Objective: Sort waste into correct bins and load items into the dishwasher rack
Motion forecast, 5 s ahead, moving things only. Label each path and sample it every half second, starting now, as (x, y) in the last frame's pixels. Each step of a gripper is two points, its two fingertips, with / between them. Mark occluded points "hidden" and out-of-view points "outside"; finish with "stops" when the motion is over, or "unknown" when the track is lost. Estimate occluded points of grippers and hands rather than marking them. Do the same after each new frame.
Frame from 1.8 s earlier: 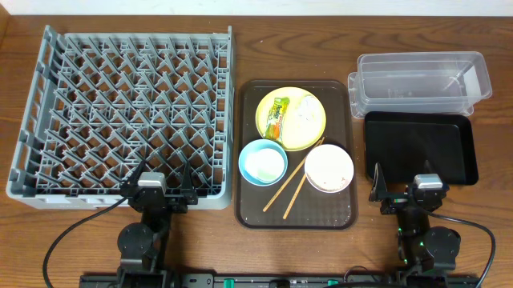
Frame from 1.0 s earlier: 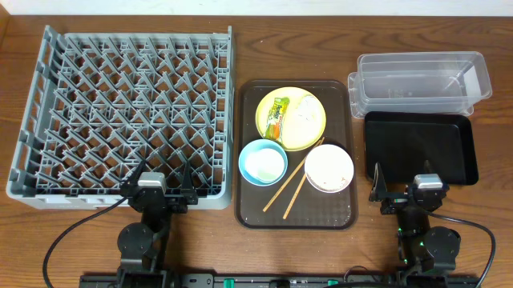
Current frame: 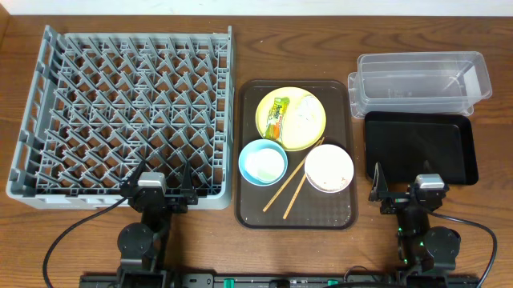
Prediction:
crumpled white tissue: (306, 113) (306, 113) (306, 113) (306, 113) hidden hidden hidden hidden (402, 97) (406, 97) (407, 97)
robot's right gripper: (378, 165)/(422, 164) (380, 158)/(423, 158) (360, 123)/(399, 117) (318, 98)/(349, 85) (295, 110)/(314, 106) (297, 120)/(301, 120) (317, 85)/(317, 85) (390, 54)/(391, 54) (384, 63)/(413, 70) (320, 77)/(346, 78) (267, 113)/(292, 110)

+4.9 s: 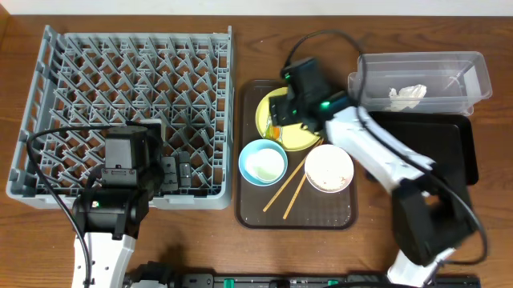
green snack wrapper: (277, 118) (283, 114) (290, 110) (351, 76) (398, 68) (390, 87) hidden (390, 86) stops
pale pink bowl: (329, 168) (329, 168) (329, 168) (329, 168) (329, 168) (329, 168) (329, 168) (329, 168) (328, 168) (338, 161) (365, 143)
robot's right gripper: (272, 107)/(298, 104) (265, 123)/(286, 122) (286, 117)/(286, 117) (359, 56)/(359, 56) (396, 53)/(418, 68) (375, 79)/(402, 87) (312, 147)/(335, 142) (296, 177)/(310, 172) (305, 181)/(306, 181) (309, 176)/(309, 176) (350, 138)/(350, 138)

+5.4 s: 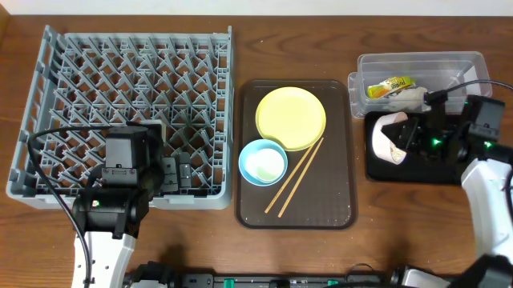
pale pink bowl: (390, 138) (391, 133) (413, 132) (432, 133) (432, 134) (433, 132) (425, 124) (400, 106) (371, 89) (336, 80) (313, 79)
rice and food scraps: (395, 146) (395, 150) (403, 153) (414, 151) (417, 151) stops
robot's right gripper: (383, 129)/(383, 129) (388, 123)/(388, 123) (422, 124)/(422, 124) (445, 125)/(445, 125) (446, 124)/(446, 124) (454, 118)/(454, 118) (438, 116)/(438, 116) (415, 98)/(415, 98) (375, 91)/(375, 91) (341, 80)/(341, 80) (305, 89)/(305, 89)

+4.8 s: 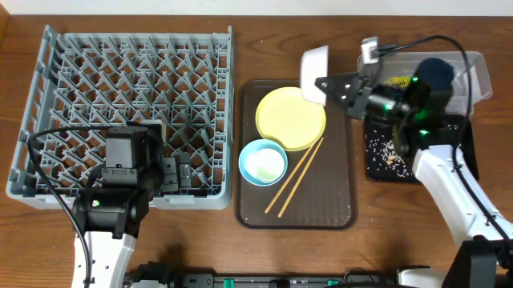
pale pink bowl: (315, 75) (310, 84) (303, 91) (296, 99) (291, 107) stops
white cup: (265, 164) (265, 164) (265, 164) (265, 164) (265, 164) (265, 164) (266, 163) (274, 150) (275, 138) (275, 126) (276, 114)
robot's left gripper: (143, 162)/(186, 161) (143, 162)/(186, 161) (143, 162)/(186, 161) (143, 162)/(186, 161) (143, 162)/(186, 161) (143, 162)/(186, 160) (143, 161)/(186, 160) (143, 161)/(186, 160) (198, 129)/(229, 126) (264, 117)/(276, 113) (281, 122)/(289, 118)
robot's right gripper: (317, 81)/(317, 81) (297, 104)/(297, 104) (283, 98)/(283, 98) (279, 110)/(279, 110) (273, 128)/(282, 122) (277, 134)/(288, 126) (271, 162)/(275, 159) (284, 147)/(284, 147) (293, 115)/(293, 115) (282, 107)/(282, 107) (278, 110)/(278, 110)

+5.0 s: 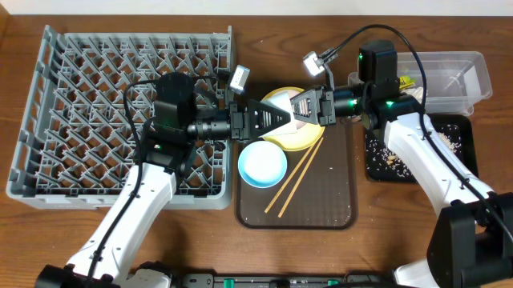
white cup: (276, 114) (277, 114) (270, 113) (228, 112) (150, 134) (155, 150) (156, 154) (156, 154) hidden (156, 154) (156, 154)
robot's left gripper: (281, 122)/(289, 118) (281, 120)/(288, 118) (278, 120)/(287, 123) (228, 116)/(244, 114) (141, 147)/(165, 136) (144, 164)/(167, 153) (138, 163)/(170, 150) (148, 150)/(180, 137) (169, 156)/(201, 147) (223, 149)/(257, 157) (265, 159)/(291, 170)
robot's right gripper: (278, 110)/(278, 110) (278, 111)/(278, 111) (277, 111)/(277, 111) (292, 127)/(292, 127) (330, 137)/(330, 137) (332, 137)/(340, 135) (324, 137)/(348, 130) (324, 134)/(347, 127) (321, 114)/(339, 109) (364, 135)/(388, 135) (380, 138)/(405, 141)

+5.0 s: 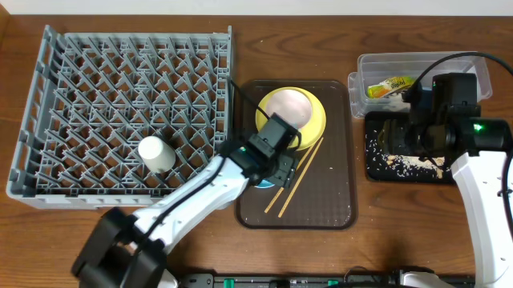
light blue bowl: (262, 164) hidden hidden (263, 136) (227, 85) (203, 59) (194, 67) (185, 71) (183, 76) (181, 81) (181, 82)
robot's left gripper: (265, 159)/(291, 170) (273, 177)/(284, 182) (281, 175)/(282, 175) (283, 156)/(284, 156) (233, 77)/(234, 77) (199, 48)/(199, 48) (191, 59)/(191, 58) (173, 58)/(174, 50) (164, 63)/(165, 47) (153, 82)/(154, 62) (149, 78)/(152, 58)

